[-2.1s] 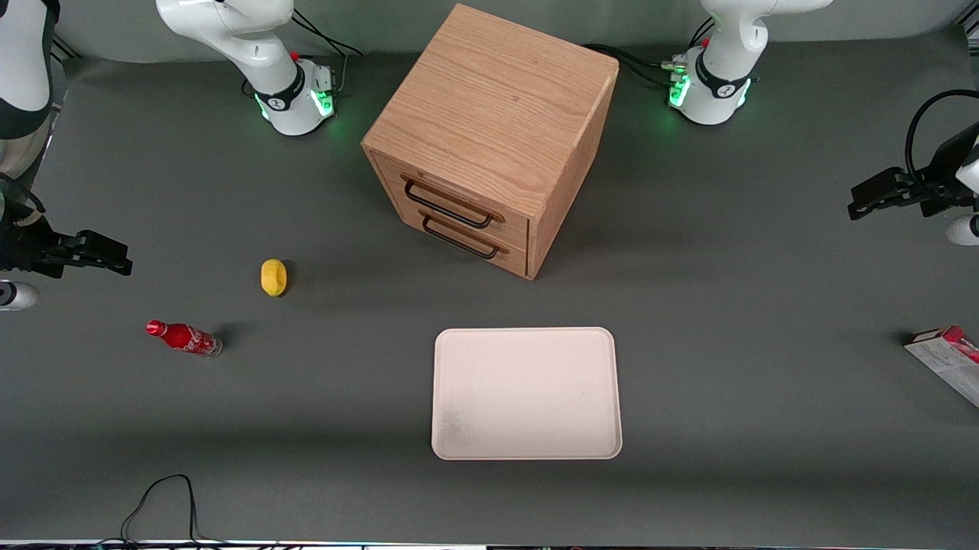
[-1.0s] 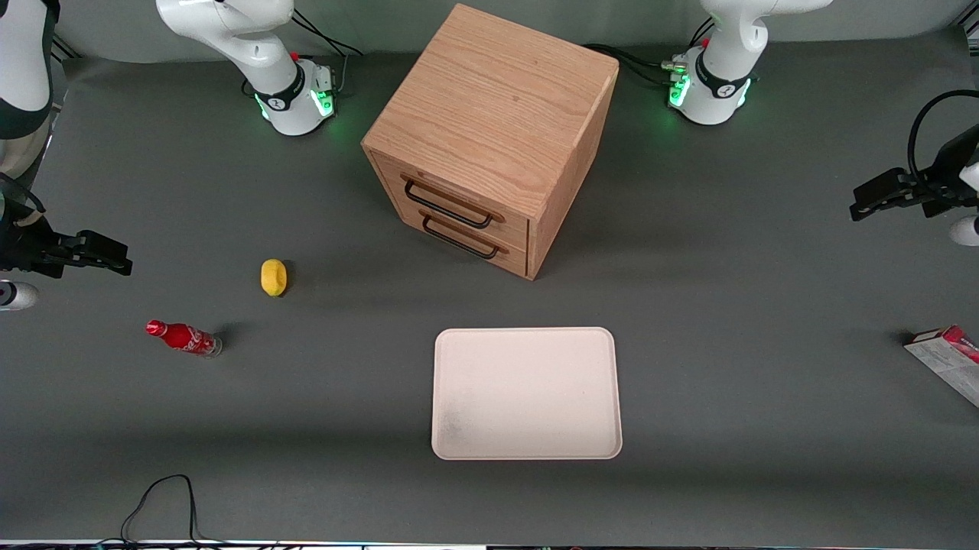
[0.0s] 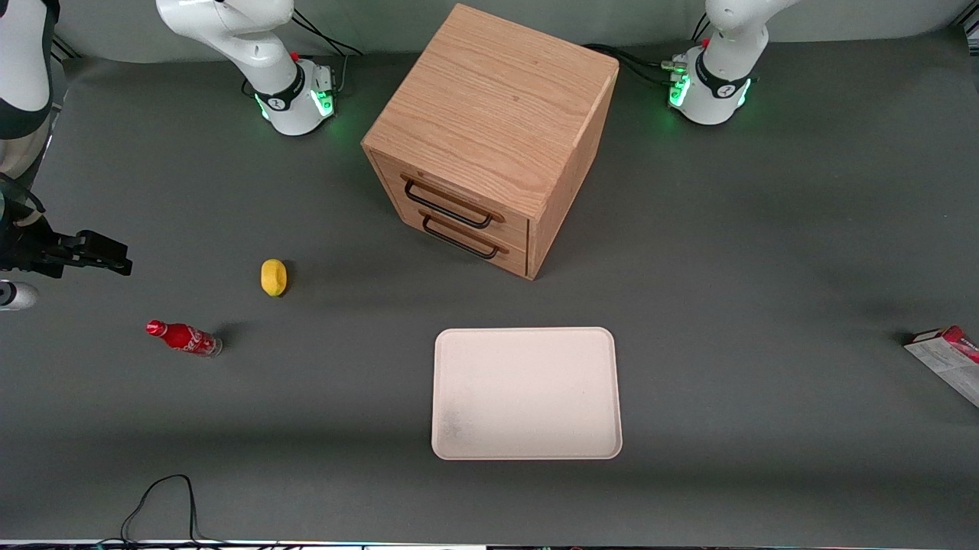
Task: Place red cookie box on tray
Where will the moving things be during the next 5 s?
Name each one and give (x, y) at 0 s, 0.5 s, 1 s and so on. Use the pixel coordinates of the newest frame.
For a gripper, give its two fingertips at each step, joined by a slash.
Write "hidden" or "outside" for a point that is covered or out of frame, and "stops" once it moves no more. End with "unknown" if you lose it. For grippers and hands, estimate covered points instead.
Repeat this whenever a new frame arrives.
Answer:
red and white cookie box: (970, 370) (970, 370) (970, 370) (970, 370) (970, 369) (971, 368) (977, 361) hidden hidden hidden (838, 270)
gripper: outside outside outside outside outside outside outside outside outside outside (832, 268)/(834, 268)

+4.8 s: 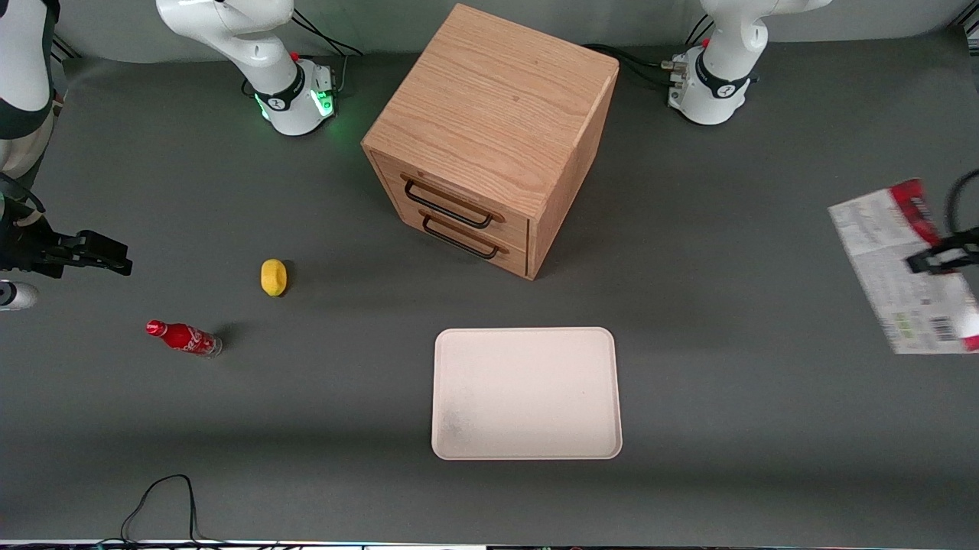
red and white cookie box: (909, 269) (756, 273) (681, 314) (619, 354) (601, 382) (596, 387) stops
gripper: (912, 266)/(913, 265) (751, 270)/(752, 269) (657, 299)/(659, 299) (613, 355)/(614, 355) (596, 380)/(597, 380) (592, 386)/(593, 386) (581, 389)/(604, 389) (591, 363)/(641, 360) (682, 264)/(747, 255) (825, 248)/(895, 244) (838, 262)/(906, 259)

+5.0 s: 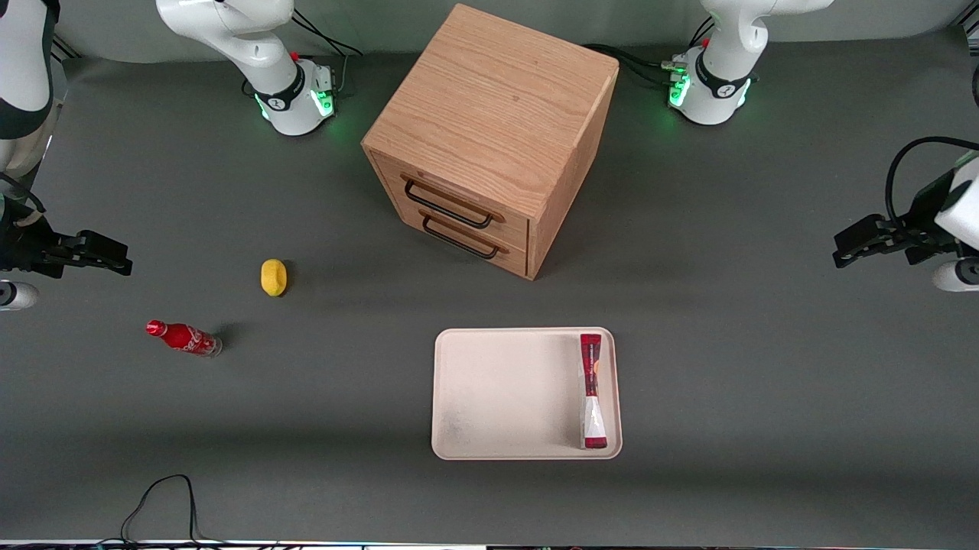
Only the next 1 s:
gripper: (839, 261)/(907, 258) (845, 242)/(912, 238) (843, 235)/(908, 231)

